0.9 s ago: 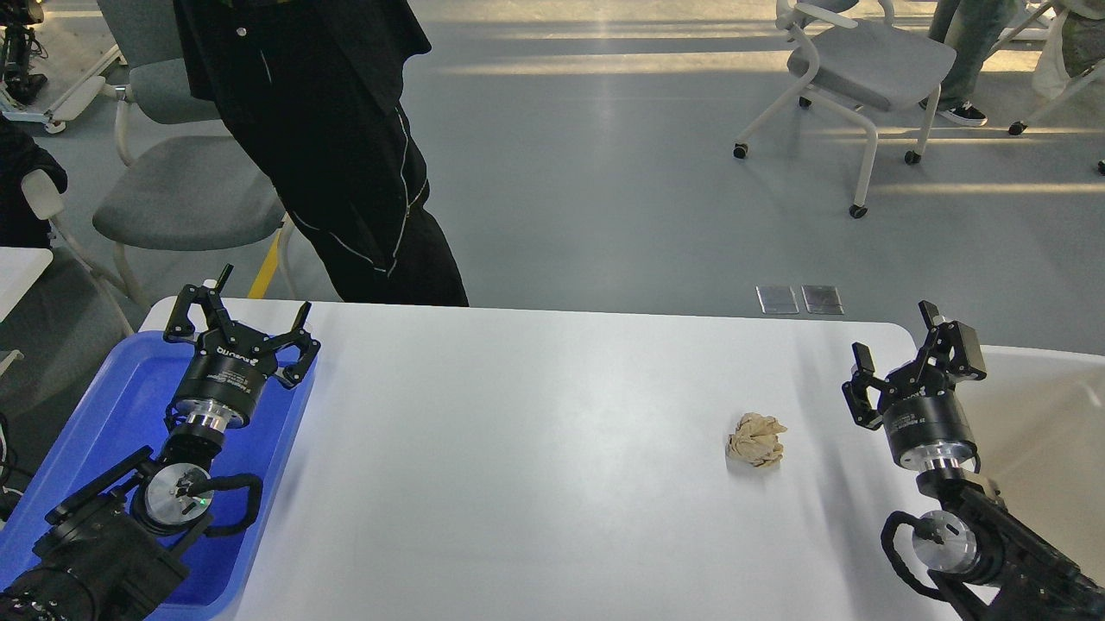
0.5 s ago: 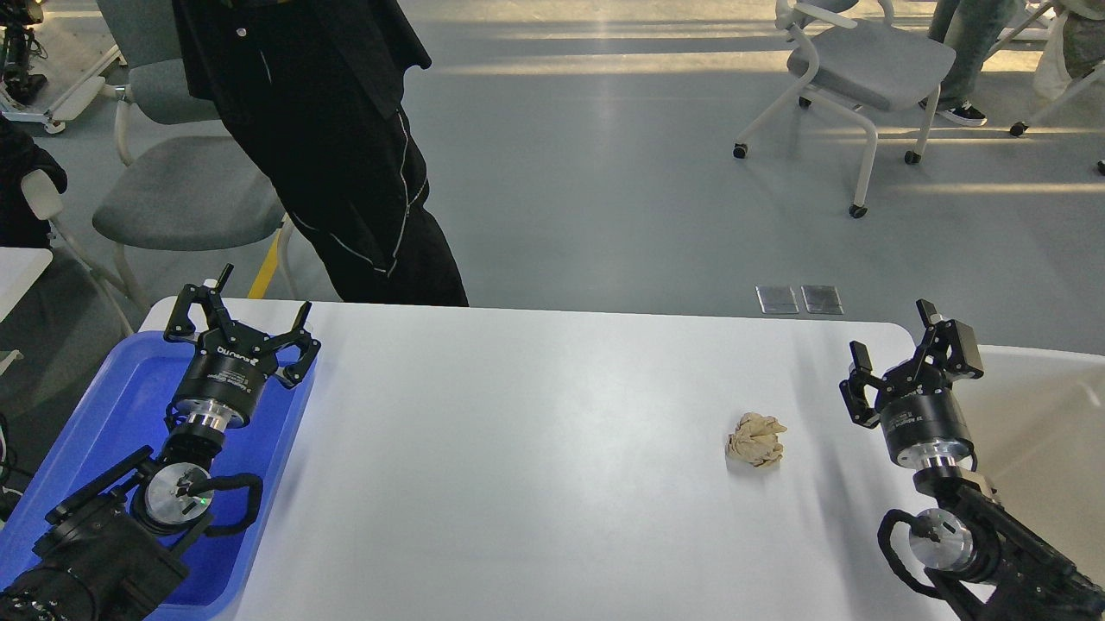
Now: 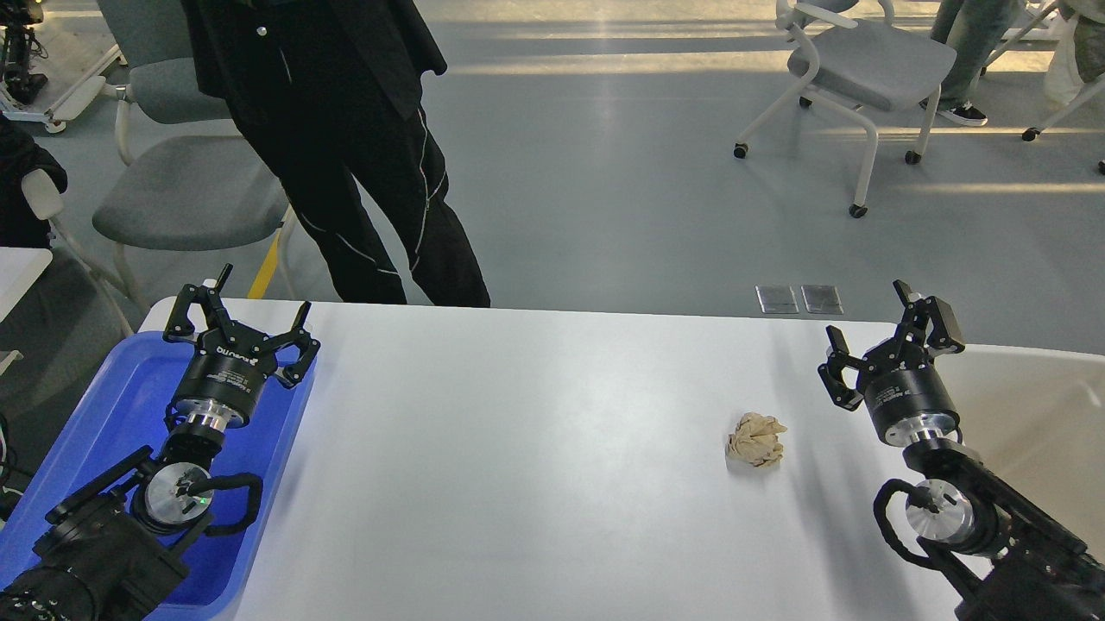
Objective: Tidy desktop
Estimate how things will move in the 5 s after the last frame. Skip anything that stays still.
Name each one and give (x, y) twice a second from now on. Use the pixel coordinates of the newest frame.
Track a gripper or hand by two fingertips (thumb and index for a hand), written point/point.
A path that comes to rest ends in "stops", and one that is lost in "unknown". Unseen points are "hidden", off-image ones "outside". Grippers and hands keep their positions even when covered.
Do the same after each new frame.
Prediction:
crumpled brown paper ball: (754, 440) (754, 440) (754, 440) (754, 440) (754, 440) (754, 440) (756, 440) (761, 438) (761, 421) (773, 383) (792, 327)
robot's right gripper: (911, 285)/(848, 325) (883, 259)/(834, 311) (814, 221)/(794, 284) (719, 280)/(750, 319) (698, 384)/(749, 375) (700, 404)/(750, 377) (723, 428)/(773, 402) (730, 438)/(767, 420) (751, 421)/(751, 421) (735, 407)/(735, 407) (765, 340)/(765, 340)

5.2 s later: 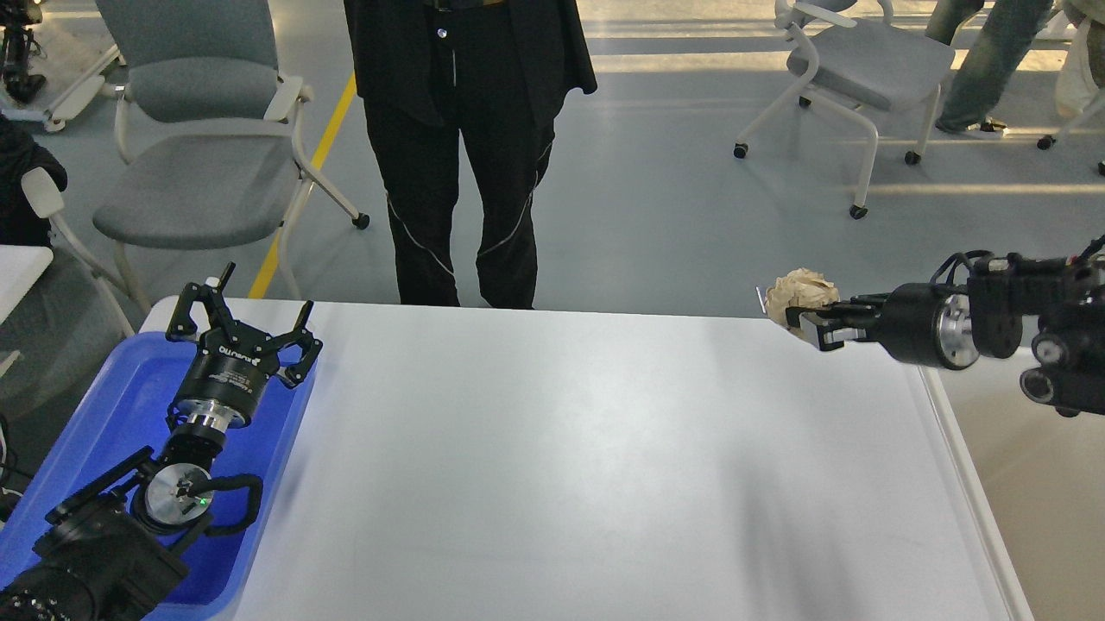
crumpled brown paper ball: (801, 300) (850, 267) (1000, 281) hidden hidden hidden (1100, 490) (1102, 478) hidden hidden hidden
hand on the left: outside outside (273, 131)/(268, 141) outside outside outside (515, 171)/(512, 178) (627, 224)/(625, 231) (725, 231)/(723, 239) (820, 200)/(814, 208) (867, 217)/(861, 226)
hand on the right: outside outside (352, 90)/(363, 107) (472, 85)/(483, 91) (591, 78)/(602, 78) (670, 69)/(678, 72) (763, 58)/(770, 63) (902, 56)/(911, 61) (993, 112)/(1003, 119) outside outside
robot's right gripper: (784, 298)/(784, 298) (822, 264)/(822, 264) (980, 266)/(980, 266) outside outside outside outside outside (1103, 421)/outside (1054, 323)/(1031, 382) (1011, 257)/(954, 309)

